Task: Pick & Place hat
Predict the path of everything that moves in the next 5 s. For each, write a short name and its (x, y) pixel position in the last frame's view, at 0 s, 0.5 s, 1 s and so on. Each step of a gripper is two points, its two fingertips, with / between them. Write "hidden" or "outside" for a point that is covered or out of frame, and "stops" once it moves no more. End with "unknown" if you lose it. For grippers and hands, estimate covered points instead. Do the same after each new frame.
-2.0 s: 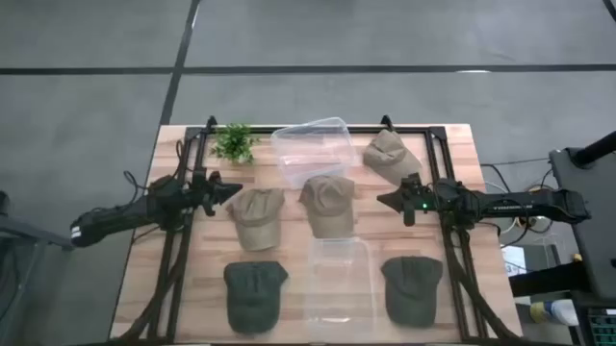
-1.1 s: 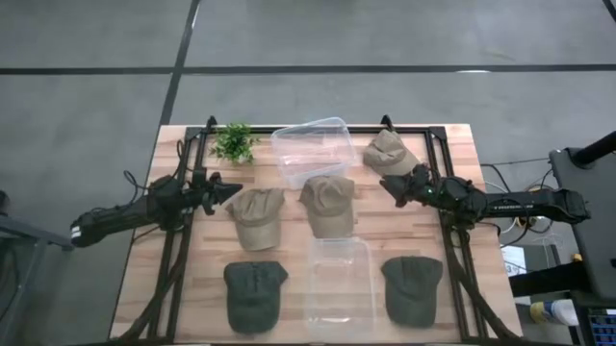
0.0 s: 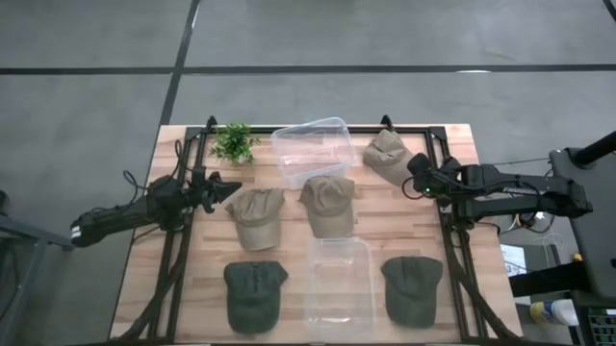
tan baseball cap: (391, 158) (391, 158) (391, 158) (390, 157) (387, 155) (386, 143) (384, 111) (362, 93) (330, 89) (305, 93) (290, 107)
robot's left gripper: (242, 186)/(242, 186) (241, 184)/(241, 184) (241, 184)/(241, 184) (241, 184)/(241, 184) (242, 185)/(242, 185) (242, 185)/(242, 185) (242, 185)/(242, 185) (235, 169)/(235, 169) (231, 151)/(227, 146) (257, 135)/(254, 127) (270, 131)/(269, 123)
robot's right gripper: (413, 172)/(421, 181) (413, 177)/(420, 186) (413, 172)/(417, 181) (409, 170)/(412, 180) (408, 167)/(408, 168) (402, 149)/(402, 149) (405, 122)/(405, 121) (388, 108)/(389, 108) (342, 120)/(342, 120) (321, 127)/(321, 127) (313, 142)/(313, 141)

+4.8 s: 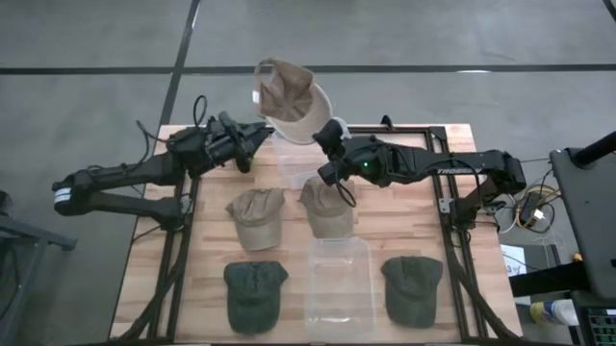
tan baseball cap: (293, 101) (286, 117) (278, 105) (269, 93) (258, 83) (246, 73) (246, 75) (253, 57) (342, 24) (361, 32) (317, 56)
robot's left gripper: (269, 131)/(267, 123) (275, 135)/(274, 128) (277, 130)/(277, 129) (264, 108)/(264, 108) (250, 94)/(250, 94) (243, 84)/(243, 84) (244, 85)/(244, 85) (233, 77)/(233, 78) (230, 80)/(230, 82) (235, 83)/(234, 85) (236, 89)/(236, 90)
robot's right gripper: (314, 136)/(314, 136) (311, 149)/(311, 149) (311, 146)/(311, 145) (314, 126)/(319, 116) (315, 125)/(320, 113) (297, 116)/(302, 105) (290, 104)/(294, 98) (305, 79)/(305, 79) (358, 52)/(358, 52) (362, 57)/(362, 57) (334, 73)/(334, 73)

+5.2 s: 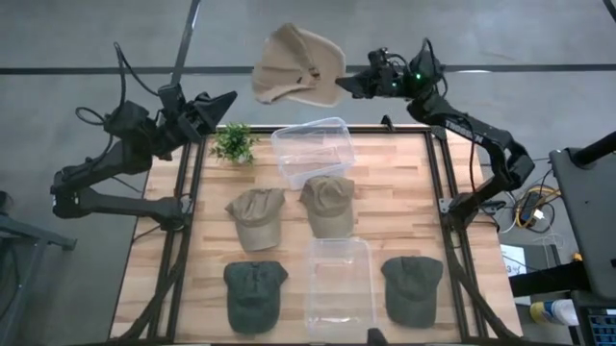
tan baseball cap: (299, 66) (316, 111) (323, 135) (321, 138) (319, 142) (317, 146) (317, 149) stops
robot's left gripper: (238, 95)/(237, 97) (235, 101)/(235, 103) (235, 101)/(234, 103) (238, 105)/(237, 106) (234, 104)/(234, 105) (233, 104)/(233, 105) (238, 110)/(238, 111) (244, 149)/(246, 150) (256, 165)/(258, 167) (266, 189)/(269, 201) (266, 233)/(269, 246)
robot's right gripper: (336, 82)/(336, 82) (348, 109)/(348, 109) (350, 131)/(350, 131) (340, 140)/(340, 140) (332, 144)/(332, 144) (336, 148)/(344, 148) (334, 133)/(343, 131) (330, 137)/(336, 133) (335, 158)/(342, 151) (348, 177)/(354, 167) (359, 180)/(365, 170)

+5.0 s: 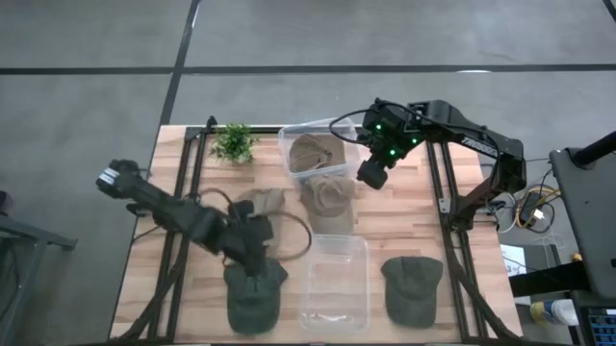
tan baseball cap: (256, 218) (256, 215) (255, 212) (255, 210) (255, 210) (255, 210) (255, 210) (254, 208) (253, 205) (253, 207) (254, 213)
clear plastic bin: (335, 284) (335, 284) (335, 284) (335, 284) (335, 284) (335, 284) (335, 284) (335, 284) (335, 281) (336, 276) (337, 271)
robot's left gripper: (266, 233)/(269, 246) (266, 251)/(269, 263) (260, 244)/(263, 255) (263, 237)/(264, 239) (261, 231)/(261, 232) (263, 238)/(267, 244) (264, 239)/(269, 250) (264, 231)/(267, 242) (260, 221)/(261, 227) (256, 220)/(256, 220) (244, 201)/(244, 201)

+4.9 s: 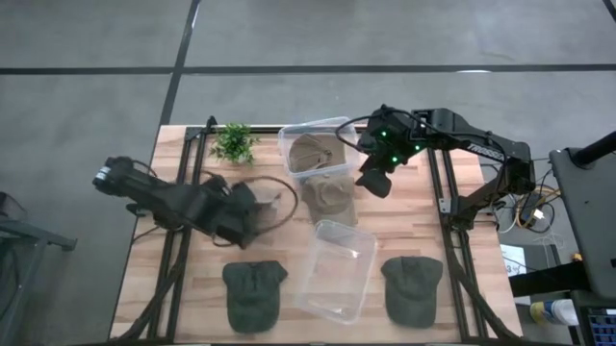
tan baseball cap: (252, 209) (262, 230) (268, 246) (274, 252) (282, 254) (287, 236) (272, 146) (302, 53) (338, 15) (356, 5) (352, 8)
robot's left gripper: (246, 205)/(246, 205) (240, 203)/(240, 203) (252, 205)/(252, 205) (258, 208)/(258, 208) (263, 209)/(263, 209) (247, 192)/(249, 196) (205, 115)/(208, 120) (184, 59)/(192, 68) (210, 57)/(220, 68) (208, 57)/(218, 66) (245, 65)/(255, 72)
robot's right gripper: (356, 185)/(359, 173) (338, 193)/(333, 179) (292, 197)/(287, 184) (282, 224)/(279, 212) (273, 221)/(273, 219) (281, 209)/(281, 209) (279, 124)/(279, 124) outside outside outside outside

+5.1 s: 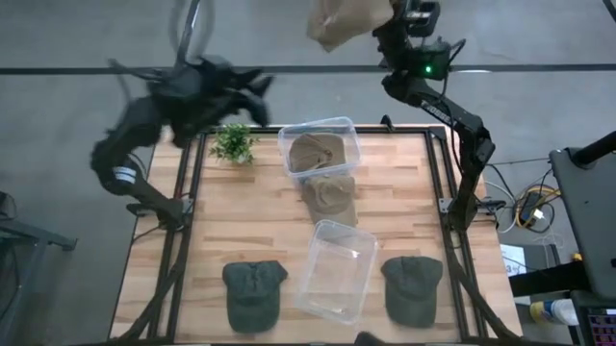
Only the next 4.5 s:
tan baseball cap: (350, 10) (339, 12) (329, 17) (320, 21) (308, 20) (294, 19) (279, 17) (258, 15) (268, 22) (273, 27)
robot's left gripper: (261, 68)/(271, 74) (308, 46)/(319, 54) (320, 34)/(331, 43) (324, 35)/(334, 45) (315, 30)/(317, 31) (281, 24)/(282, 24) (268, 30)/(268, 30) (261, 40)/(262, 40) (241, 32)/(242, 32) (262, 41)/(262, 41)
robot's right gripper: outside outside outside outside (344, 2)/(343, 2) (336, 38)/(329, 35) (328, 52)/(321, 46) (325, 46)/(320, 38) (322, 41)/(317, 27) (323, 37)/(317, 22)

